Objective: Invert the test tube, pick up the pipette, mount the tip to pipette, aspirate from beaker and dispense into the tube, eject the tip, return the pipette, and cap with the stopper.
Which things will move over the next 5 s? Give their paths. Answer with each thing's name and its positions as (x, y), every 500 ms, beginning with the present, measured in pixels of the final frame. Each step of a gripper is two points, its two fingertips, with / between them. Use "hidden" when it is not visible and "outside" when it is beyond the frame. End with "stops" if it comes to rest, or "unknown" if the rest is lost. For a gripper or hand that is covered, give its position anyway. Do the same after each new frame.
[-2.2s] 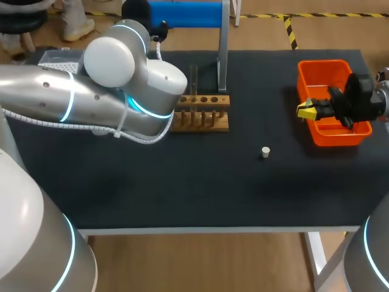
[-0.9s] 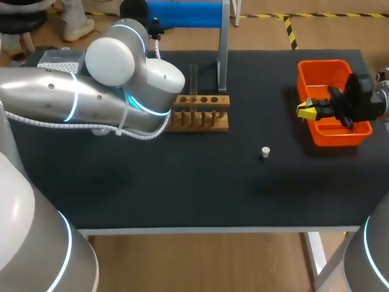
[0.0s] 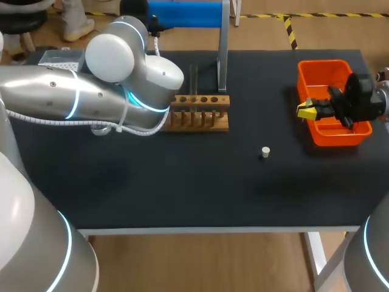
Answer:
white and blue pipette: hidden hidden hidden hidden hidden hidden (118, 3) (118, 4) (125, 11) (127, 13) (134, 18)
robot's left gripper: (137, 16)/(151, 17) (140, 16)/(148, 16) (140, 15)/(148, 16) (139, 6)/(147, 6) outside outside outside outside outside outside/(135, 2) (140, 1)/(141, 6)

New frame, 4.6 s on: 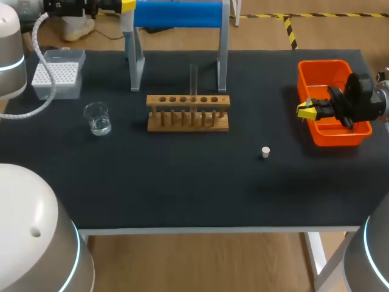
white and blue pipette: (127, 13) (136, 19) (154, 28) (164, 34) (168, 40) (170, 42) stops
translucent blue pipette tip: (306, 109) (306, 109) (306, 109) (306, 109) (306, 109) (306, 109) (306, 109) (289, 107) (237, 104) (207, 108) (197, 109)
robot's left gripper: outside/(135, 2) (143, 3)/(144, 9) (162, 15)/(163, 22) (170, 14)/(170, 20) (175, 24)/(176, 30) stops
robot's right gripper: (296, 112)/(295, 111) (296, 112)/(295, 111) (296, 112)/(295, 111) (296, 112)/(295, 111) (296, 112)/(295, 111) (296, 112)/(295, 111) (296, 112)/(295, 111) (281, 111)/(281, 110) (228, 107)/(227, 105) (197, 110)/(197, 108) (187, 112)/(187, 110)

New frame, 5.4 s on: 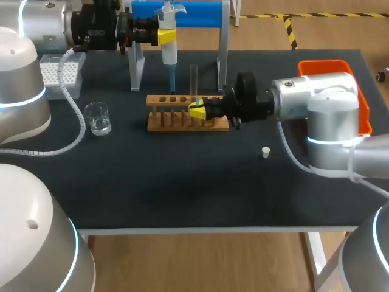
translucent blue pipette tip: (197, 109) (191, 107) (184, 106) (180, 106) (177, 106) (175, 106) (175, 106) (175, 106) (174, 105) stops
robot's right gripper: (187, 112)/(187, 110) (182, 110)/(182, 108) (174, 107)/(174, 106) (169, 110)/(169, 109) (166, 109)/(165, 107) (165, 107)/(165, 105) (165, 106)/(165, 104) (165, 107)/(165, 105) (164, 107)/(164, 106) (162, 105)/(162, 104) (162, 104)/(162, 103)

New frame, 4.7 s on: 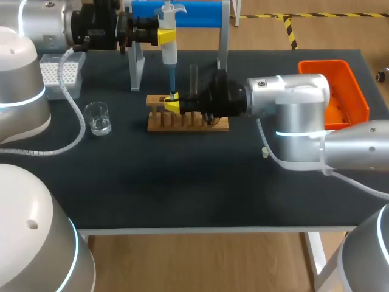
robot's right gripper: (162, 105)/(162, 103) (162, 103)/(161, 101) (163, 105)/(163, 104) (164, 106)/(163, 105) (161, 104)/(161, 103) (163, 106)/(163, 104) (163, 103)/(163, 102) (162, 101)/(162, 99) (162, 98)/(161, 96) (166, 111)/(165, 95) (175, 121)/(173, 98)

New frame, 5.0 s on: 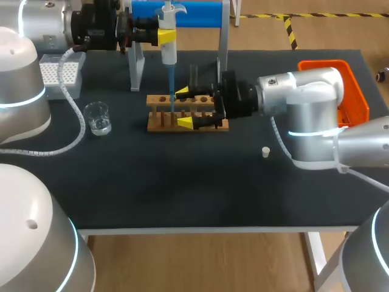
white and blue pipette: (169, 42) (169, 42) (136, 43) (104, 45) (83, 50) (78, 49) stops
translucent blue pipette tip: (172, 101) (172, 101) (144, 100) (118, 99) (100, 102) (96, 102) stops
robot's left gripper: (176, 25)/(176, 32) (176, 25)/(176, 32) (151, 27)/(151, 33) (108, 29)/(108, 35) (87, 36)/(87, 42) (82, 35)/(81, 41) stops
robot's right gripper: (175, 121)/(173, 98) (176, 121)/(174, 98) (176, 121)/(174, 98) (176, 121)/(174, 98) (176, 121)/(174, 97) (176, 121)/(174, 97) (176, 121)/(174, 97) (176, 121)/(174, 98) (159, 122)/(161, 99) (136, 128)/(144, 105) (126, 131)/(136, 109)

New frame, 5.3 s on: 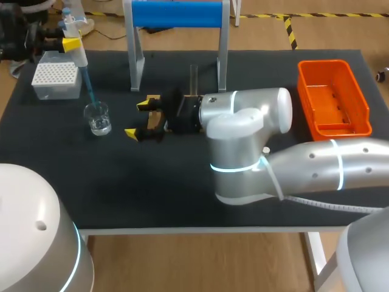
white and blue pipette: (77, 48) (77, 48) (78, 56) (80, 64) (81, 69) (82, 72) stops
translucent blue pipette tip: (94, 101) (94, 101) (95, 107) (96, 112) (96, 115) stops
robot's left gripper: (80, 34)/(80, 40) (80, 34)/(80, 40) (82, 42)/(82, 48) (83, 51)/(83, 57) (84, 55)/(84, 61) (85, 58)/(85, 64) stops
robot's right gripper: (125, 132)/(135, 109) (124, 132)/(135, 109) (124, 132)/(135, 109) (124, 132)/(135, 110) (124, 132)/(135, 109) (124, 132)/(135, 110) (124, 132)/(135, 110) (124, 129)/(135, 106) (128, 112)/(138, 88) (133, 90)/(139, 66) (132, 82)/(134, 57)

